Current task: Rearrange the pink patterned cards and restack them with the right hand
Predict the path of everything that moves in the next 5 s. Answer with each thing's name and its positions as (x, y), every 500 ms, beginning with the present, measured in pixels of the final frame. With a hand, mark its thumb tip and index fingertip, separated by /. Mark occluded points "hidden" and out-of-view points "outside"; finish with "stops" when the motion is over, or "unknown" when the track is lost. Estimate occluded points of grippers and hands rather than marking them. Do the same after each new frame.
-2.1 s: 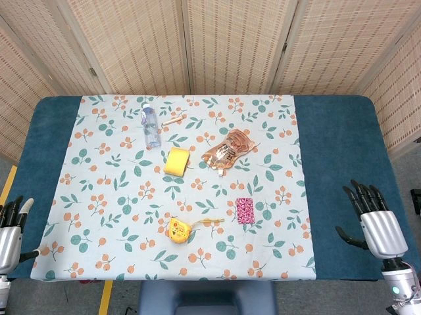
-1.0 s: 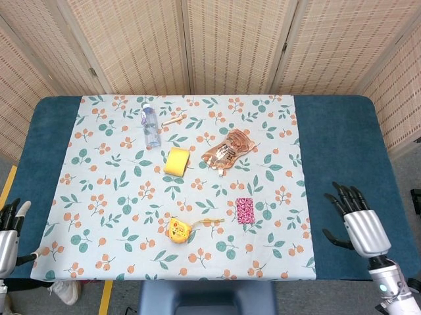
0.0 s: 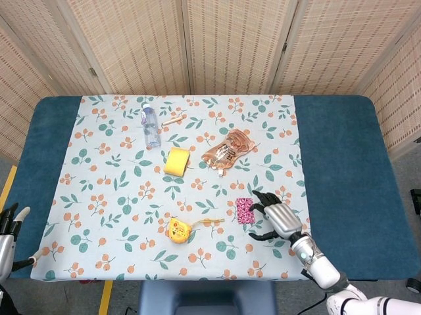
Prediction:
pink patterned card: (245, 211) (245, 211) (245, 211) (249, 209) (268, 207) (282, 208) stops
pink patterned card: hidden hidden hidden (247, 210) (259, 209) (259, 209) (259, 209) (259, 209) (259, 205) (259, 198) (259, 191)
left robot hand: (42, 251)/(29, 208) (42, 251)/(30, 211) (42, 253)/(32, 214) (43, 253)/(33, 217) (45, 253)/(36, 218) stops
right robot hand: (249, 234)/(250, 210) (242, 231)/(244, 209) (238, 232)/(240, 210) (241, 230)/(243, 209) (257, 228)/(261, 207) (270, 229)/(275, 209) (266, 226)/(266, 201) (261, 223)/(260, 189) (260, 218)/(259, 183) (258, 211)/(258, 177) (258, 203)/(259, 169)

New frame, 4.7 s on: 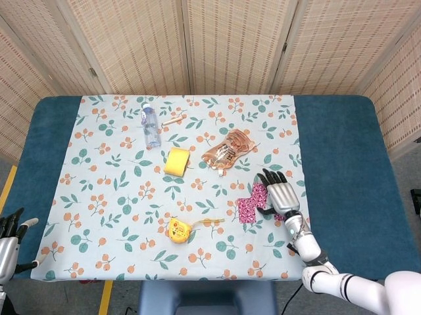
pink patterned card: (259, 195) (258, 188) (258, 183) stops
pink patterned card: (247, 211) (247, 211) (247, 211) (247, 211) (247, 211) (247, 211) (247, 211) (247, 211) (253, 208) (275, 207) (284, 208)
right robot hand: (257, 208)/(257, 174) (259, 200)/(260, 167) (262, 196)/(263, 162) (263, 202)/(262, 168) (258, 219)/(255, 186) (253, 227)/(248, 198) (249, 224)/(245, 196) (249, 224)/(244, 196) (255, 221)/(249, 193) (277, 218)/(274, 193) (286, 219)/(285, 196)

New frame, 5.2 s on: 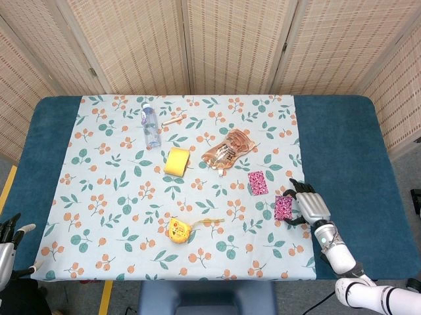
pink patterned card: (258, 183) (258, 183) (258, 183) (258, 183) (258, 183) (258, 183) (259, 184) (271, 188) (283, 200) (283, 205) (283, 207)
right robot hand: (285, 219)/(284, 195) (284, 221)/(283, 194) (284, 222)/(282, 194) (276, 208)/(272, 179) (264, 200)/(259, 172) (258, 197)/(253, 170) (260, 196)/(255, 171) (272, 199)/(271, 177) (284, 210)/(285, 189) (283, 217)/(284, 193) (283, 221)/(283, 193)

